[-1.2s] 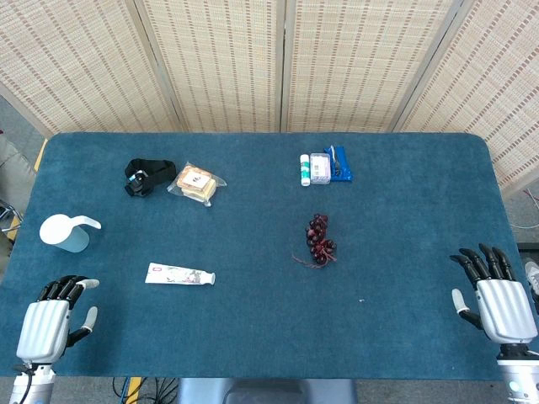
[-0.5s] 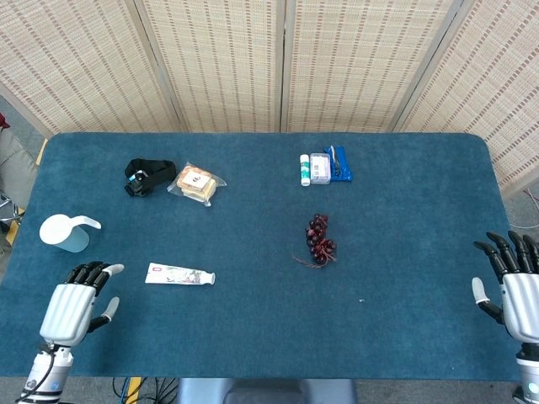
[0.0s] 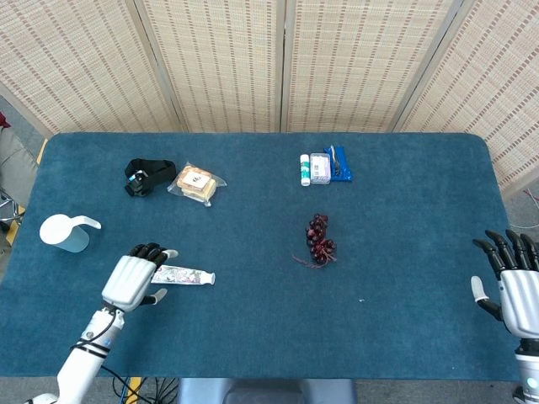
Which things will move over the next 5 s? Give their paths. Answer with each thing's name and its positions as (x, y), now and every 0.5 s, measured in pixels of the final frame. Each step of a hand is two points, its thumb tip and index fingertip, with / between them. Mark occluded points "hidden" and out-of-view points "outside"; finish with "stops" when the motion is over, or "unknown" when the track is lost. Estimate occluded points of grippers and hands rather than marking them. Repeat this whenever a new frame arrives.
white toothpaste tube: (179, 274) (179, 274) (179, 274) (179, 274) (180, 274) (181, 272) (186, 263) (197, 251) (202, 244) (208, 245) (215, 247)
left hand: (165, 290)/(176, 252) (179, 286)/(190, 255) (184, 291)/(193, 262) (186, 290)/(194, 264) (188, 285)/(195, 265) (189, 279)/(195, 262) (194, 270)/(200, 253) (203, 259)/(211, 240) (209, 251)/(217, 231) (215, 252)/(222, 233) (223, 254)/(231, 235)
right hand: (474, 278)/(473, 241) (478, 280)/(478, 242) (482, 283)/(481, 246) (483, 284)/(481, 247) (482, 285)/(481, 247) (477, 284)/(475, 246) (440, 278)/(432, 242) (368, 275)/(350, 243) (309, 275)/(286, 247) (280, 273)/(257, 247) (270, 273)/(247, 247)

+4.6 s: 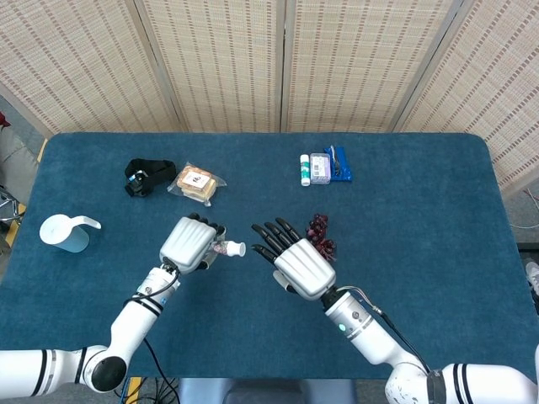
white toothpaste tube: (210, 246) (216, 247) (214, 247) (211, 246) (210, 246) (210, 246) (210, 247) (211, 251) (208, 252) (205, 255) (210, 258)
left hand: (216, 252)/(223, 233) (225, 254)/(232, 236) (224, 254)/(232, 235) (223, 252)/(231, 233) (222, 252)/(229, 232) (222, 252)/(228, 232) (222, 253)/(228, 233) (225, 255)/(231, 235) (220, 256)/(226, 236) (216, 259)/(221, 239) (208, 263)/(220, 239)
right hand: (275, 273)/(252, 247) (269, 273)/(246, 247) (268, 273)/(245, 247) (268, 272)/(245, 247) (270, 274)/(248, 248) (274, 273)/(253, 248) (277, 271)/(256, 246) (276, 270)/(256, 246) (287, 265)/(267, 238) (314, 254)/(295, 224) (345, 247)/(329, 216)

